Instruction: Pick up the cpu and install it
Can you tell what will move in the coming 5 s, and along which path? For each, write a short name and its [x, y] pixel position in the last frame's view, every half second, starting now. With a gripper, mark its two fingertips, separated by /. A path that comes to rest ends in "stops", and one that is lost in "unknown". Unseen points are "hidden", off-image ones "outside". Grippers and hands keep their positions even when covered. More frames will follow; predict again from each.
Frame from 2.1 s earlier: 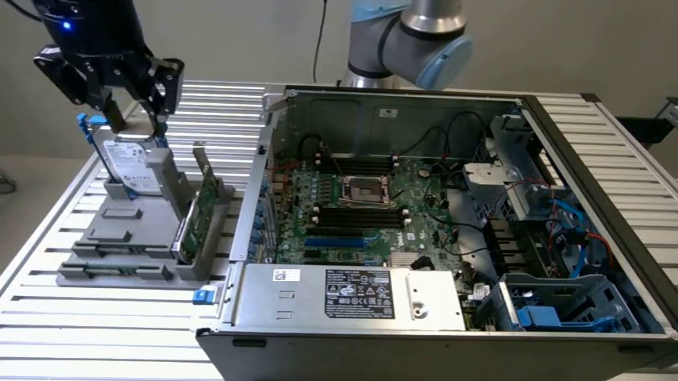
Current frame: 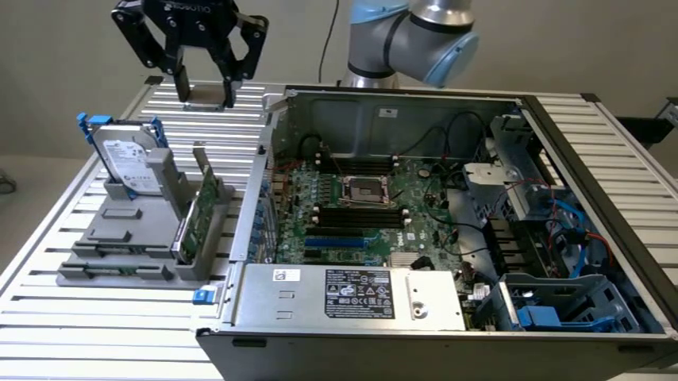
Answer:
square silver CPU chip: [206, 97] [226, 98] [248, 99] [270, 101] [289, 102] [309, 104] [325, 106] [342, 107] [358, 108] [367, 109] [372, 110]
gripper: [229, 105]/[189, 100] [248, 105]/[209, 101] [269, 106]/[231, 102] [289, 107]/[253, 103] [308, 109]/[273, 105] [326, 110]/[292, 107] [342, 112]/[309, 108] [358, 113]/[326, 110] [372, 115]/[342, 111] [383, 115]/[354, 112] [385, 116]/[356, 112]

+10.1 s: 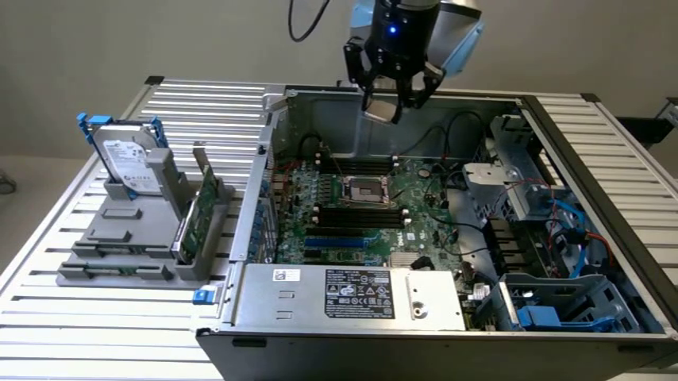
square silver CPU chip: [380, 111] [382, 112] [383, 112] [384, 113] [385, 114] [386, 115] [387, 116] [388, 116] [389, 117] stops
gripper: [394, 120]/[368, 109] [395, 121]/[370, 109] [396, 122]/[372, 109] [396, 123]/[374, 109] [397, 125]/[376, 109] [397, 126]/[378, 110] [398, 127]/[381, 110] [398, 129]/[383, 111] [398, 130]/[385, 111] stops

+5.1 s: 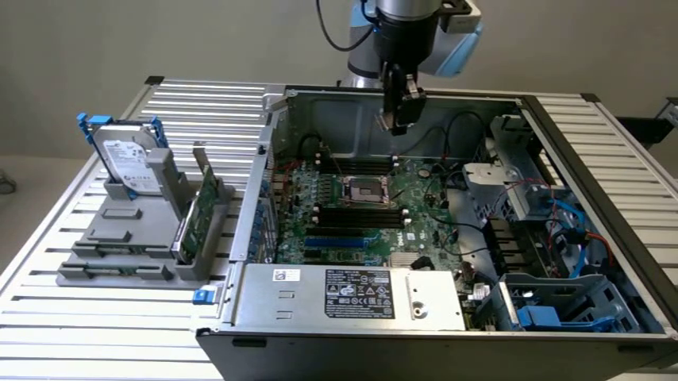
square silver CPU chip: [393, 120] [391, 120] [388, 121] [385, 122] [383, 123] [382, 126] [377, 130] [364, 134] [363, 138] [364, 141] [364, 144]
gripper: [398, 133]/[390, 113] [396, 134]/[389, 114] [387, 134]/[382, 114] [385, 135]/[381, 115] [384, 136]/[381, 116] [383, 138]/[381, 119] [377, 142]/[377, 123] [363, 147]/[363, 127] [361, 150]/[361, 131] [363, 153]/[363, 134] [363, 156]/[363, 136]

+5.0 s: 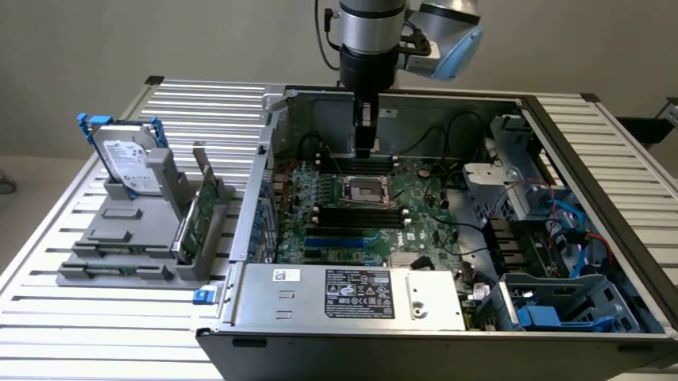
square silver CPU chip: [364, 144] [364, 147] [364, 150] [364, 154] [364, 157] [365, 160] [365, 163] [365, 167] [365, 170] [366, 173] [366, 177]
gripper: [363, 156]/[363, 136] [363, 158]/[363, 139] [363, 161]/[363, 142] [363, 165]/[362, 146] [364, 168]/[363, 148] [364, 171]/[363, 151] [365, 175]/[363, 155] [365, 178]/[364, 158] [366, 180]/[364, 160] [367, 183]/[365, 163] [368, 186]/[366, 166]

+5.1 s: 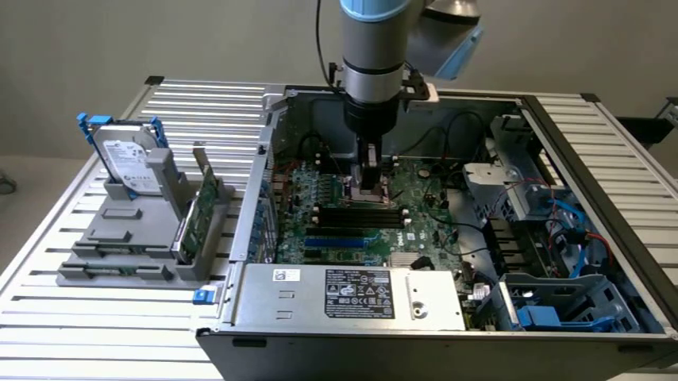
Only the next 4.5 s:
square silver CPU chip: [367, 178] [367, 181] [367, 184] [368, 187] stops

